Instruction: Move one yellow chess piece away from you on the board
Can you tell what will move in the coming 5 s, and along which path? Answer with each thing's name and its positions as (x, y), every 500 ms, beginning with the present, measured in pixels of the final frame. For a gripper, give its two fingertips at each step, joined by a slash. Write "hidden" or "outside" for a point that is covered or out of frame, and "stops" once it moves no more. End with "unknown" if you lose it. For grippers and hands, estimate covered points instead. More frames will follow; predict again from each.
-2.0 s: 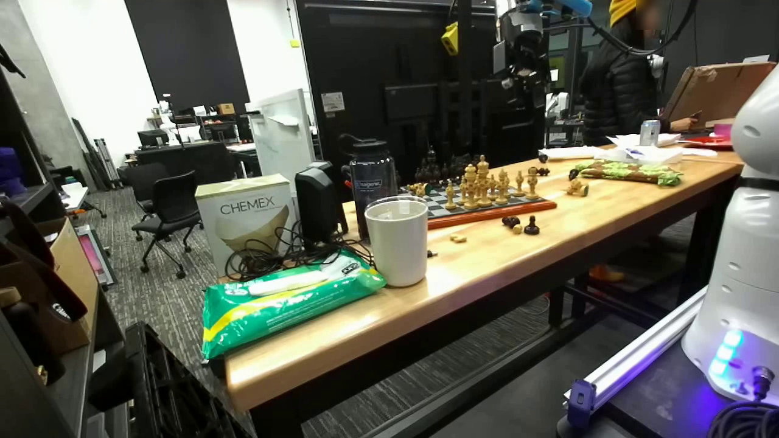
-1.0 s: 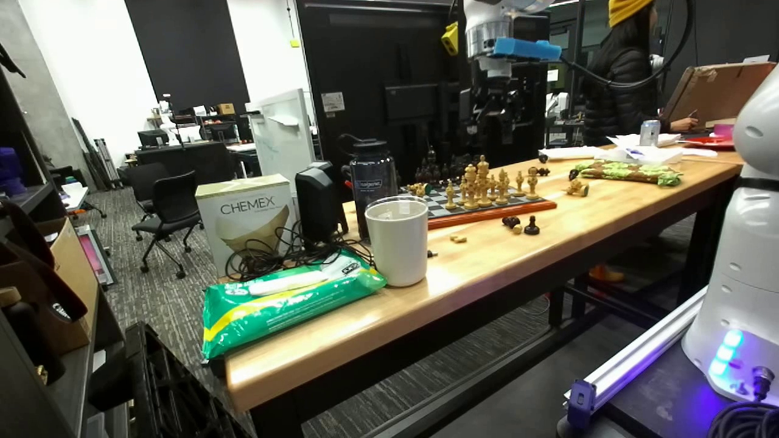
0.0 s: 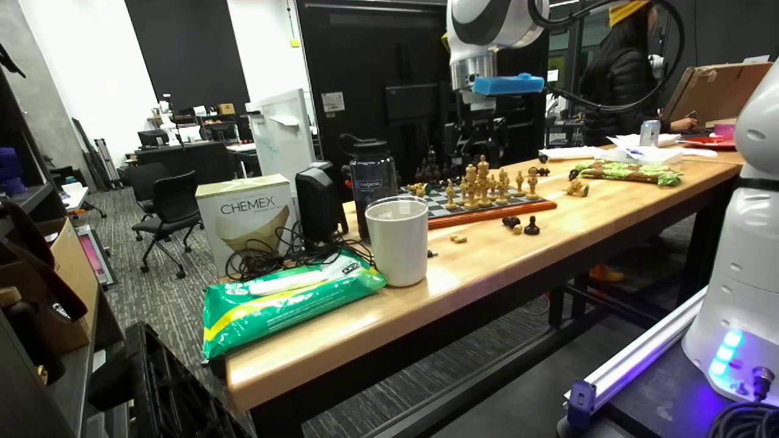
gripper: (494, 171)/(464, 178) (475, 188)/(446, 194) (461, 198)/(432, 204) (452, 205)/(427, 211) (446, 209)/(438, 211) (446, 211)/(446, 211) (447, 213)/(447, 213) (451, 206)/(450, 206) (454, 202)/(454, 202) stops

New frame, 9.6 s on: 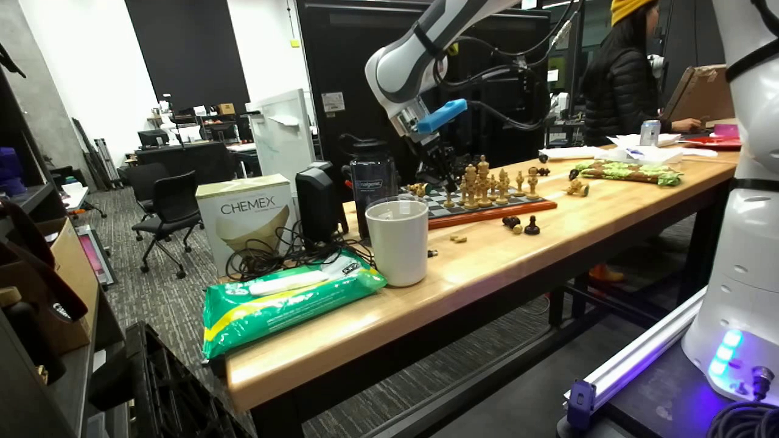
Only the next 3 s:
gripper: (454, 192)/(454, 192) (454, 191)/(454, 191) (446, 179)/(446, 179) (444, 158)/(444, 159) (451, 152)/(450, 152) (457, 142)/(446, 144) (469, 131)/(446, 133)

